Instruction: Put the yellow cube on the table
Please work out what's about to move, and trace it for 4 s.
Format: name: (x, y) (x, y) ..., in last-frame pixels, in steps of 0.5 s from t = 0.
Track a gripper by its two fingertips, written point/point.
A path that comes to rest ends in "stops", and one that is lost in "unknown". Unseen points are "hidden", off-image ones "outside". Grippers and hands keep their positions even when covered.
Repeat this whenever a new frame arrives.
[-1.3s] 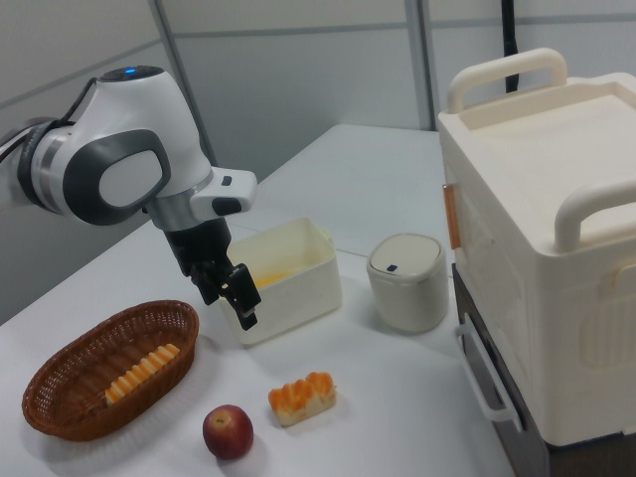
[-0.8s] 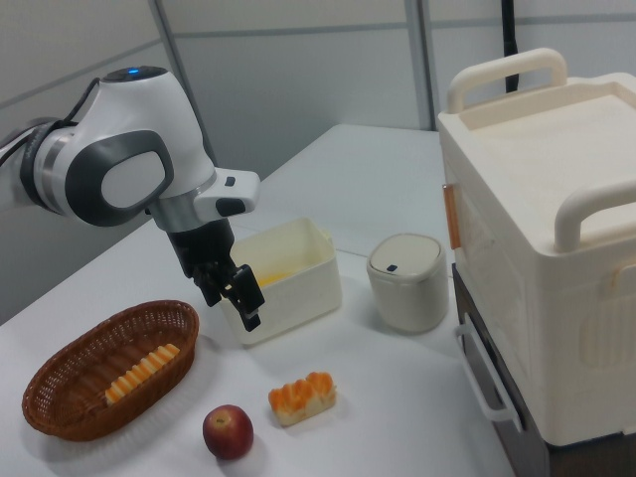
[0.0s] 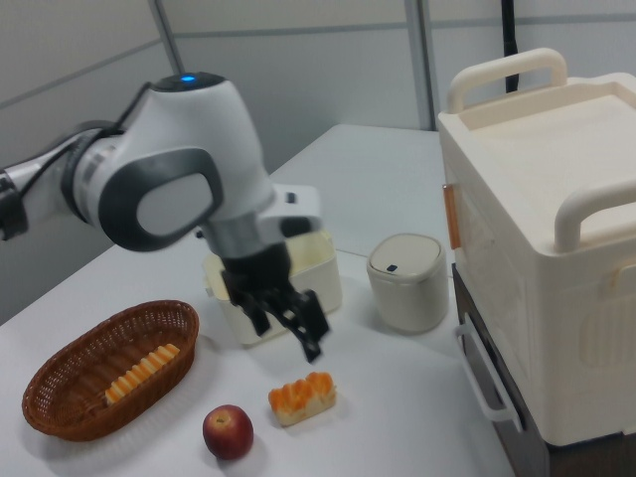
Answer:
gripper: (311, 357)/(265, 333) (385, 446)/(331, 404) outside outside outside outside outside (406, 442)/(369, 430) (343, 397)/(308, 384)

